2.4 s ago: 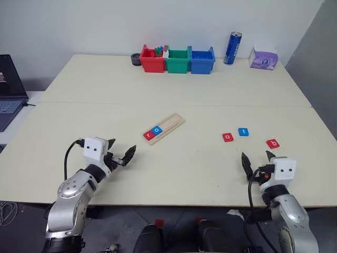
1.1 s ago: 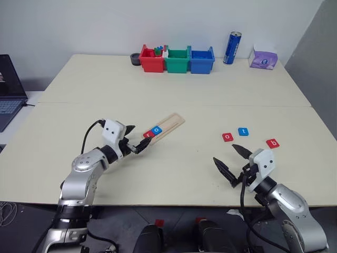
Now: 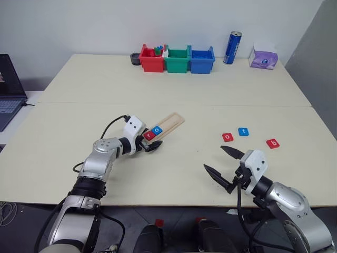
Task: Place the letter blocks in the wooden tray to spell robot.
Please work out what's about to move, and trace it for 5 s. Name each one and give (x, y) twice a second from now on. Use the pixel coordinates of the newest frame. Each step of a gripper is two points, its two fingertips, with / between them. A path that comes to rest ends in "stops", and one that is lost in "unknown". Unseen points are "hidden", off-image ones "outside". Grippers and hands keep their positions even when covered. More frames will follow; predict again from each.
wooden tray: (163, 129) (164, 129) (173, 141) (186, 154) (200, 167) stops
red letter r block: (149, 135) (150, 136) (157, 146) (168, 155) (179, 163) stops
blue letter o block: (156, 130) (157, 131) (166, 143) (177, 154) (189, 164) stops
red letter b block: (273, 143) (273, 143) (273, 143) (273, 143) (273, 143) (273, 143) (273, 143) (273, 143) (273, 143) (261, 158) (252, 166)
left gripper: (148, 129)/(163, 141) (150, 130)/(161, 140) (159, 139)/(167, 153) (172, 147)/(176, 165) (185, 155)/(185, 176) (183, 150)/(183, 172) (178, 143)/(180, 166) (168, 143)/(171, 167) (163, 149)/(165, 174) (163, 153)/(163, 179) (161, 155)/(161, 182)
right gripper: (203, 164)/(220, 147) (203, 164)/(219, 146) (205, 172)/(220, 152) (214, 181)/(228, 159) (225, 189)/(237, 167) (240, 172)/(256, 157) (258, 150)/(280, 145) (261, 146)/(282, 142) (265, 142)/(280, 139) (254, 156)/(268, 154) (241, 161)/(259, 160)

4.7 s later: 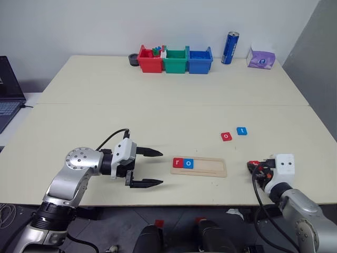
red letter b block: (254, 166) (251, 167) (251, 167) (250, 167) (247, 167) (224, 166) (206, 165) (202, 165) stops
left gripper: (163, 155)/(163, 181) (160, 155)/(160, 182) (159, 156)/(160, 181) (160, 156)/(161, 182) (160, 157)/(161, 182) (158, 157)/(159, 182) stops
right gripper: (247, 163)/(262, 161) (236, 160)/(258, 159) (248, 167)/(262, 151) (246, 175)/(251, 157) (246, 173)/(248, 162) (224, 172)/(225, 160) (206, 171)/(206, 159) (202, 170)/(202, 159) (203, 174)/(203, 160) (205, 180)/(206, 162) (208, 186)/(209, 164)

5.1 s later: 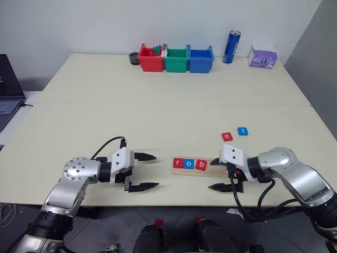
red letter o block: (227, 137) (227, 137) (227, 137) (227, 137) (227, 137) (227, 137) (227, 137) (231, 140) (242, 152) (248, 166) (249, 166)
right gripper: (208, 187)/(210, 164) (208, 170)/(209, 165) (205, 166)/(205, 165) (203, 160)/(206, 158) (209, 149)/(217, 146) (215, 139)/(229, 134) (216, 138)/(232, 132) (223, 142)/(236, 136) (236, 154)/(248, 150) (240, 160)/(255, 155) (238, 153)/(257, 142)

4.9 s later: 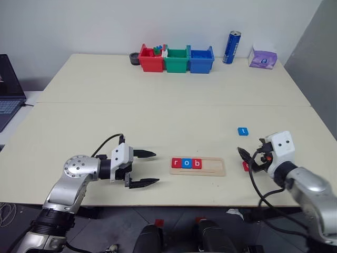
red letter o block: (249, 166) (249, 166) (235, 165) (217, 164) (210, 166) (209, 164) (208, 164) (208, 164) (208, 164) (207, 164) (203, 163)
right gripper: (237, 147)/(260, 139) (242, 177)/(246, 157) (231, 174)/(233, 157) (215, 170)/(216, 159) (208, 172)/(209, 159) (207, 170)/(208, 158) (208, 171)/(208, 155) (212, 172)/(213, 154) (215, 165)/(215, 163) (212, 165)/(212, 163) (211, 159)/(215, 156)

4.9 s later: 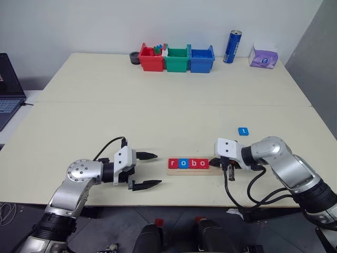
blue letter t block: (243, 132) (243, 132) (243, 132) (241, 131) (239, 152) (236, 164) (235, 166) (235, 167) (235, 167) (227, 164) (219, 162)
right gripper: (209, 164)/(209, 162) (223, 139)/(238, 130) (234, 133)/(247, 125) (235, 132)/(246, 126) (234, 154)/(246, 150) (233, 165)/(246, 158) (238, 166)/(250, 150) (241, 176)/(244, 154) (232, 181)/(231, 160) (225, 172)/(225, 158) (217, 168)/(217, 156)

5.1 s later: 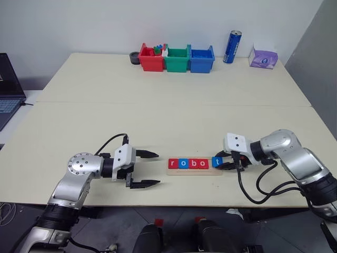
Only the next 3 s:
left gripper: (159, 155)/(161, 181) (160, 154)/(162, 180) (161, 153)/(163, 179) (162, 153)/(164, 179) (160, 152)/(163, 177) (155, 149)/(158, 174) (149, 147)/(154, 171)
right gripper: (215, 168)/(215, 156) (211, 169)/(211, 158) (211, 169)/(211, 157) (211, 172)/(211, 155) (214, 174)/(214, 153) (221, 174)/(223, 152) (227, 174)/(231, 150)

